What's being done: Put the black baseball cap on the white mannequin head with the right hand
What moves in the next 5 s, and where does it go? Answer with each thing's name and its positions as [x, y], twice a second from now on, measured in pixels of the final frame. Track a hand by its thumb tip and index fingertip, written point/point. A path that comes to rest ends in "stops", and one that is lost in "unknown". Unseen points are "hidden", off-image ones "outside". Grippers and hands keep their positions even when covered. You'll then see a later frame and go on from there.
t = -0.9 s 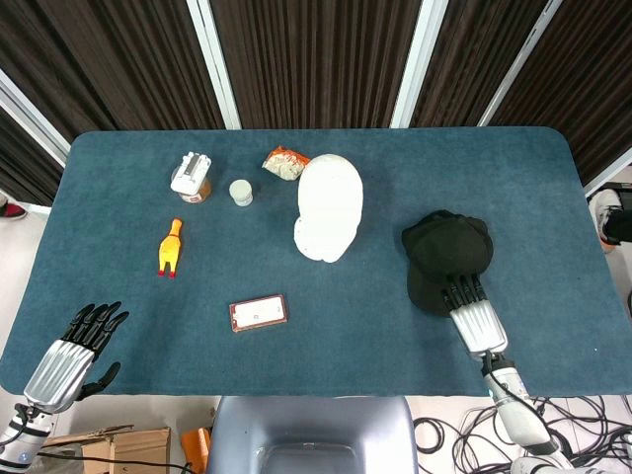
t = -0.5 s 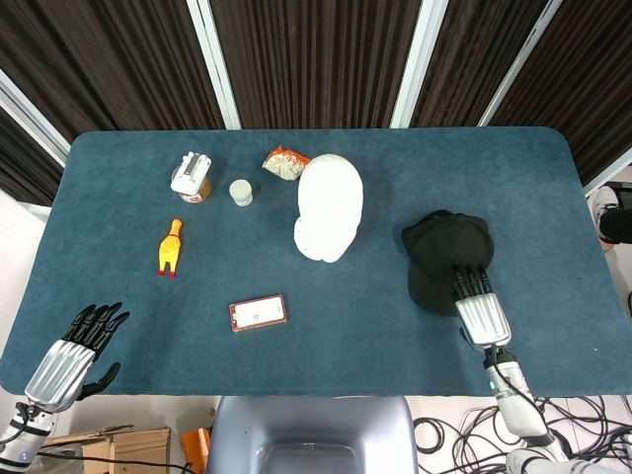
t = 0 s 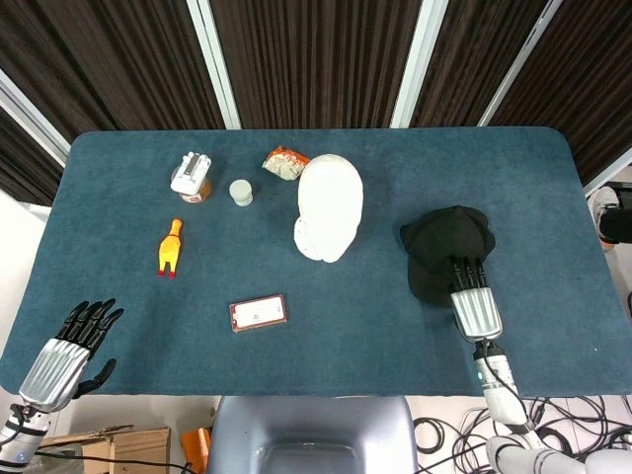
black baseball cap: [446, 252] [442, 246] [446, 229] [452, 214] [460, 189] [439, 136] [387, 138] [341, 173] [337, 202] [337, 212] [337, 212]
left robot hand: [114, 360]/[121, 311] [109, 358]/[116, 309] [107, 359]/[113, 309] [104, 359]/[108, 308] [103, 359]/[108, 309] [105, 356]/[110, 306] [106, 355]/[111, 305] [107, 355]/[113, 305] [110, 355]/[116, 304] [108, 354]/[113, 303] [100, 354]/[103, 301]
right robot hand: [453, 289]/[453, 260] [440, 277]/[444, 252] [455, 261]/[459, 238] [469, 250]/[471, 236] [486, 228]/[490, 211] [456, 185]/[454, 172] [395, 190]/[388, 180] [345, 227]/[334, 220] [343, 254]/[330, 248] [360, 269]/[345, 243] [427, 301]/[419, 249]

